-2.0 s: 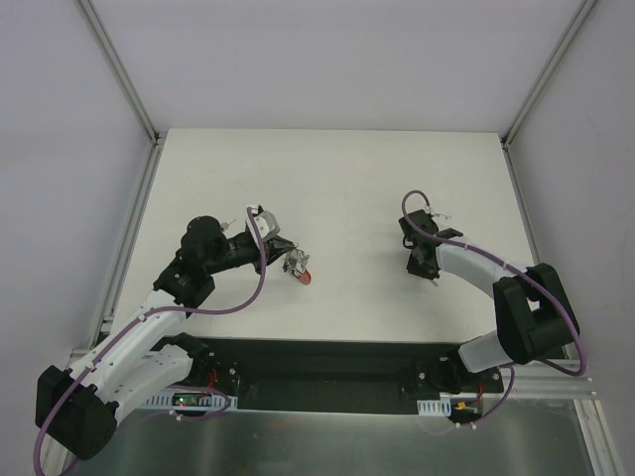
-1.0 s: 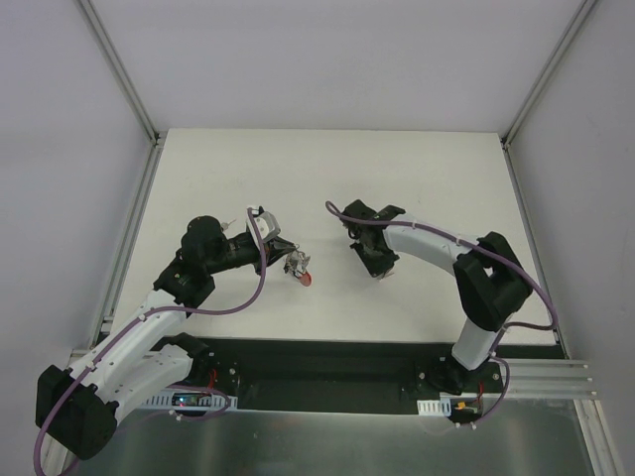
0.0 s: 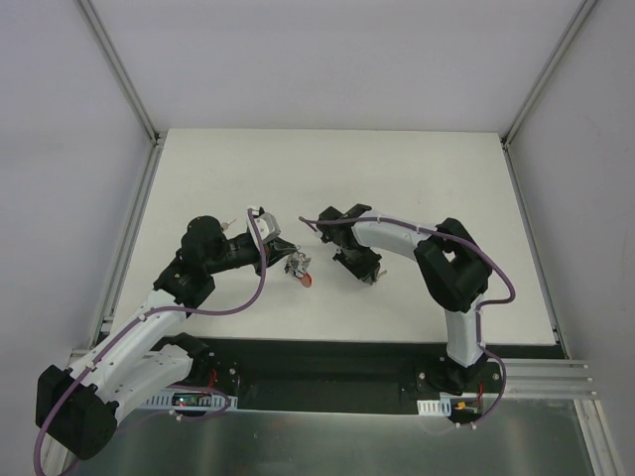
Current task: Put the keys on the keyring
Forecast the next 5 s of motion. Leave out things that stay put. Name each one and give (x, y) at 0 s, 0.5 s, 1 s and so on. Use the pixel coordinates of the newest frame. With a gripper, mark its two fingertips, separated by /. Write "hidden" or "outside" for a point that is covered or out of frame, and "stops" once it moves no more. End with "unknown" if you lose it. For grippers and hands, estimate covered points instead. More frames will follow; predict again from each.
keyring with keys and tags: (298, 267) (298, 268) (297, 270) (297, 271) (297, 271) (298, 272) (302, 281) (312, 275) (309, 285) (294, 277) (282, 270)
key with red tag: (375, 274) hidden hidden (372, 278) (371, 276) (371, 276) (361, 265) (342, 293) (340, 308) stops
robot's left gripper: (295, 246)/(295, 246) (295, 247)/(295, 247) (295, 249)/(295, 249) (295, 250)/(295, 250) (295, 251)/(295, 251) (295, 251)/(295, 251) (301, 262)/(301, 262) (311, 256)/(311, 256) (304, 263)/(304, 263) (286, 257)/(286, 257) (278, 252)/(278, 252)
robot's right gripper: (371, 282)/(373, 280) (371, 276)/(379, 270) (374, 284)/(380, 280) (373, 282)/(378, 279) (374, 283)/(377, 281) (377, 281)/(377, 281) (361, 266)/(361, 266) (359, 255)/(359, 255) (362, 287)/(364, 282) (348, 306)/(352, 299) (331, 306)/(336, 295)

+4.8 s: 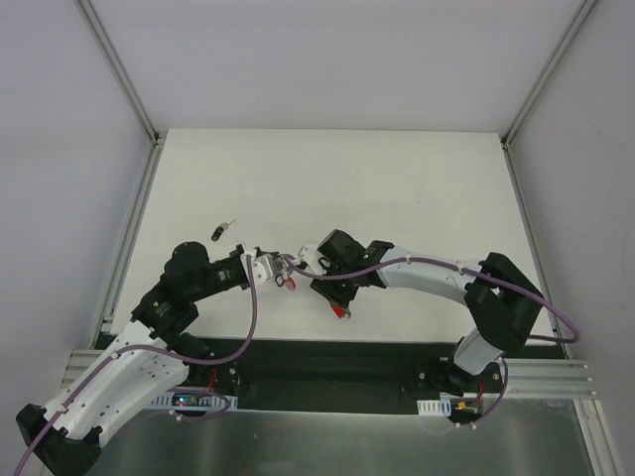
key with red tag: (340, 309) (340, 309) (346, 297) (354, 281) (354, 281) (353, 282) (353, 282) (357, 280) (363, 276) (366, 277) (368, 278)
robot's right gripper: (333, 304)/(337, 295) (333, 305)/(338, 295) (344, 286)/(346, 283) (356, 269)/(362, 264) (350, 280)/(354, 274) (345, 279)/(349, 272) (345, 284)/(347, 278) (346, 281)/(347, 279) (357, 275)/(357, 275) (365, 273)/(365, 273) (362, 277)/(362, 276)

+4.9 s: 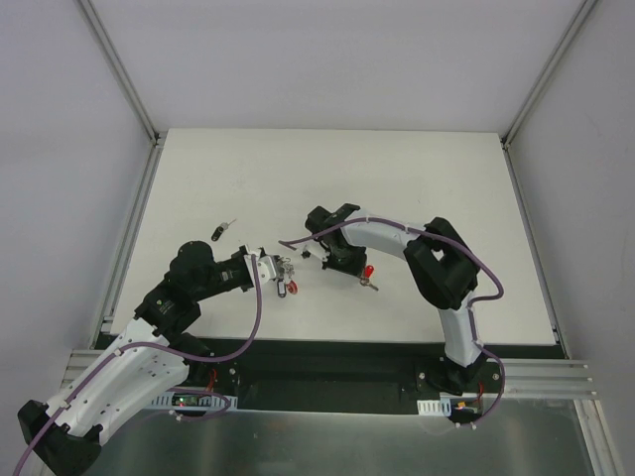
keyring with keys and tags: (286, 276) (286, 276) (286, 276) (286, 276) (286, 276) (286, 277) (286, 277) (286, 277) (286, 277) (290, 282) (298, 299)
key with red tag: (368, 278) (367, 278) (366, 278) (366, 278) (366, 278) (366, 278) (365, 277) (364, 276) (362, 275) (356, 273) (341, 283)
robot's left gripper: (279, 256)/(279, 256) (280, 257)/(280, 257) (280, 257)/(280, 257) (280, 257)/(280, 257) (280, 257)/(280, 257) (281, 258)/(281, 258) (281, 258)/(281, 258) (281, 258)/(281, 258) (281, 258)/(281, 258) (287, 265)/(287, 265) (301, 283)/(301, 283)
robot's right gripper: (361, 277)/(362, 276) (347, 276)/(354, 260) (357, 271)/(370, 257) (356, 272)/(362, 266) (360, 280)/(366, 276) (359, 277)/(364, 273) (358, 278)/(362, 274) (358, 276)/(360, 274) (358, 274)/(358, 274) (354, 272)/(354, 272) (339, 279)/(339, 279)

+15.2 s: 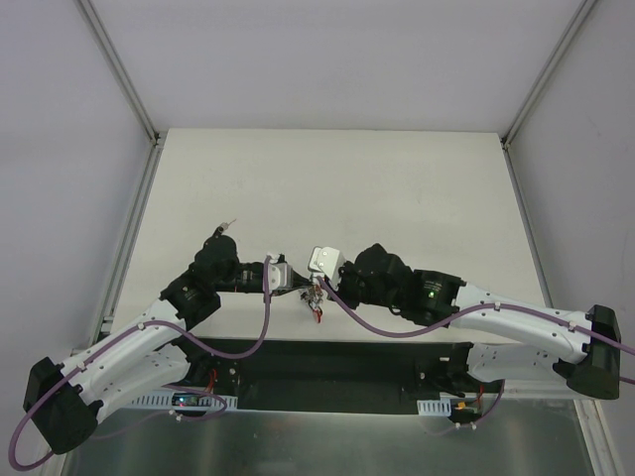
keyring with keys and tags: (313, 301) (313, 301) (313, 300) (313, 300) (313, 300) (313, 301) (313, 301) (313, 301) (313, 301) (304, 286) (295, 277)
key with red tag: (319, 288) (319, 288) (319, 288) (319, 288) (319, 288) (319, 288) (319, 288) (320, 288) (321, 288) (355, 286) (363, 281)
robot's left gripper: (313, 283)/(313, 283) (313, 281)/(313, 281) (313, 281)/(313, 281) (313, 281)/(313, 281) (313, 282)/(313, 282) (314, 282)/(314, 282) (313, 282)/(313, 282) (314, 282)/(314, 282) (314, 282)/(314, 282) (303, 268)/(303, 268) (283, 255)/(283, 255)
robot's right gripper: (321, 286)/(321, 286) (322, 285)/(322, 285) (322, 284)/(322, 284) (322, 284)/(322, 284) (322, 285)/(322, 285) (322, 285)/(322, 285) (322, 285)/(322, 285) (322, 285)/(322, 285) (323, 285)/(323, 285) (355, 279)/(355, 279) (368, 284)/(368, 284)

